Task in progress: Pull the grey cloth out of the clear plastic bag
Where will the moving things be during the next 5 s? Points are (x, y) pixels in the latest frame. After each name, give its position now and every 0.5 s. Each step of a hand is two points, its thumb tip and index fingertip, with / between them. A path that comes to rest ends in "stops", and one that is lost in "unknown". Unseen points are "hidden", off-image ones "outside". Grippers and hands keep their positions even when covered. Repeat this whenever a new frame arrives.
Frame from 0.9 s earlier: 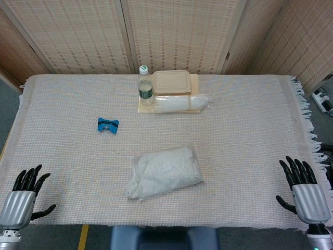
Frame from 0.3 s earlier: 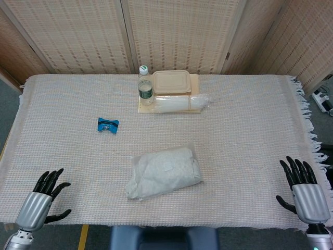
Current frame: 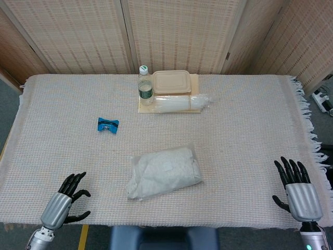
grey cloth: (163, 172) (163, 172) (163, 172) (163, 172) (164, 172) (165, 172) (167, 171) (167, 171) (166, 171) (163, 172) (146, 173)
clear plastic bag: (166, 171) (166, 171) (166, 171) (166, 171) (166, 171) (167, 171) (168, 171) (168, 170) (168, 170) (174, 168) (195, 163)
left robot hand: (90, 212)/(90, 196) (119, 207)/(119, 200) (129, 201)/(130, 195) (130, 198)/(130, 193) (133, 199)/(132, 196) (137, 201)/(136, 197) (139, 200)/(138, 197) (139, 200)/(138, 195) (138, 198)/(137, 194) (128, 190)/(127, 186) (102, 176)/(100, 172)
right robot hand: (273, 196)/(275, 161) (274, 196)/(276, 160) (273, 196)/(275, 160) (275, 196)/(277, 160) (268, 195)/(270, 160) (240, 190)/(238, 177) (214, 185)/(214, 175) (204, 181)/(205, 175) (204, 178)/(204, 174) (211, 172)/(211, 169) (234, 164)/(235, 161)

